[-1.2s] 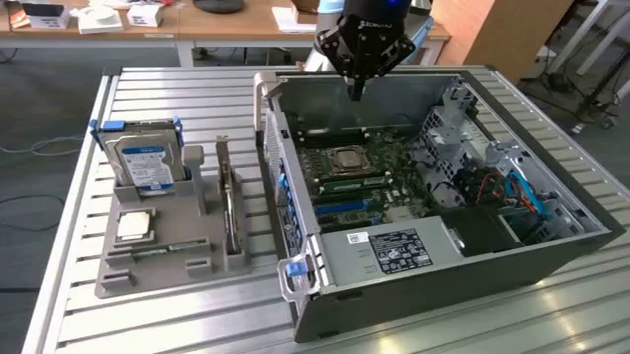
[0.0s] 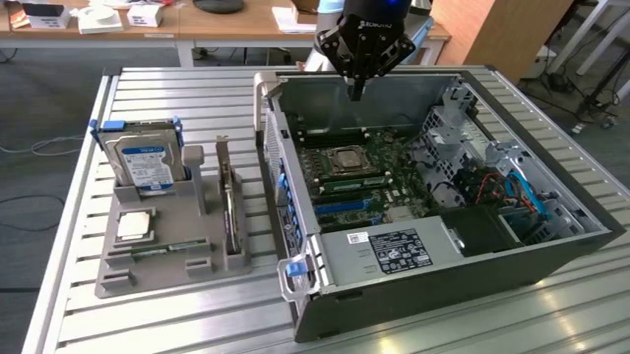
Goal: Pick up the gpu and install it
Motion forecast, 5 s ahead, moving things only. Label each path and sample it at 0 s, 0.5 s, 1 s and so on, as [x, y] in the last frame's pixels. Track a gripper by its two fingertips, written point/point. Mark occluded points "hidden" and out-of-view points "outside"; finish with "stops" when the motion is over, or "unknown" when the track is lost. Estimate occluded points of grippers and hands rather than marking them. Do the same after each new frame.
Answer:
black two-finger robot gripper: [351, 99]/[357, 99] [348, 100]/[354, 100] [345, 101]/[351, 101] [341, 102]/[347, 102] [338, 102]/[344, 102] [336, 103]/[342, 103] [334, 104]/[340, 104] [330, 105]/[336, 105] [326, 106]/[331, 106] [320, 107]/[326, 107] [313, 108]/[319, 108]

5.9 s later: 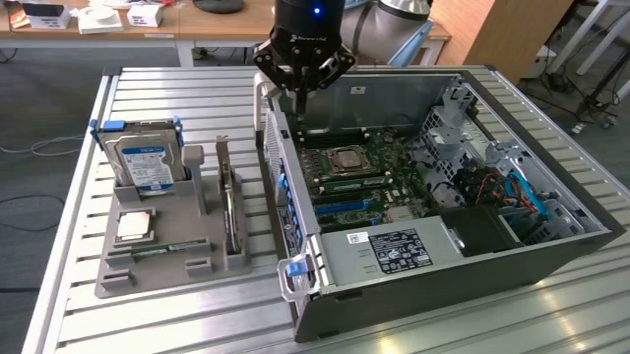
black two-finger robot gripper: [297, 112]/[303, 112] [290, 114]/[296, 114] [283, 115]/[289, 115] [276, 116]/[282, 116] [268, 117]/[274, 117] [260, 118]/[266, 118] [252, 120]/[258, 120] [246, 120]/[252, 120] [240, 121]/[246, 121] [235, 122]/[240, 122] [231, 123]/[237, 123]

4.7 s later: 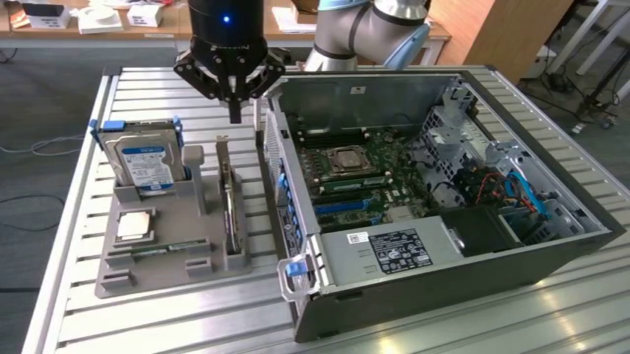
black two-finger robot gripper: [232, 122]/[238, 122] [230, 123]/[236, 123] [228, 124]/[234, 124] [227, 128]/[233, 128] [226, 133]/[233, 133] [226, 138]/[233, 138] [225, 141]/[233, 141] [223, 141]/[234, 141] [221, 141]/[235, 141] stops

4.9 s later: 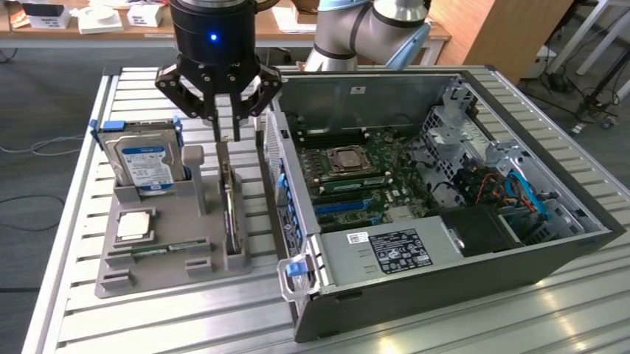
black two-finger robot gripper: [218, 142]/[237, 141] [217, 145]/[238, 144] [217, 148]/[239, 147] [217, 150]/[239, 149] [217, 154]/[240, 153] [217, 159]/[240, 158] [218, 162]/[240, 161] [218, 166]/[240, 166] [218, 171]/[241, 170] [219, 175]/[241, 174] [216, 176]/[239, 175]

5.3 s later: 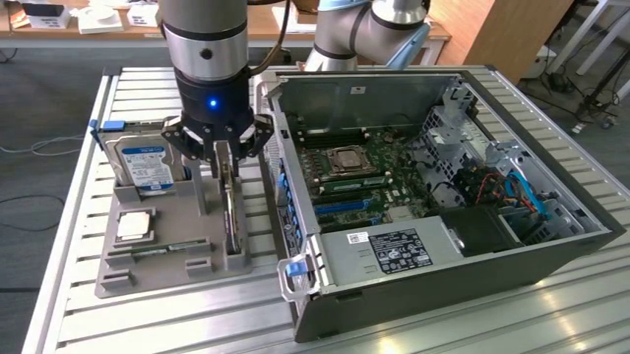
black two-finger robot gripper: [215, 177]/[237, 176] [214, 180]/[237, 179] [214, 183]/[236, 182] [214, 186]/[235, 185] [214, 190]/[235, 189] [215, 194]/[235, 192] [215, 196]/[235, 194] [215, 197]/[236, 196] [217, 198]/[237, 198] stops

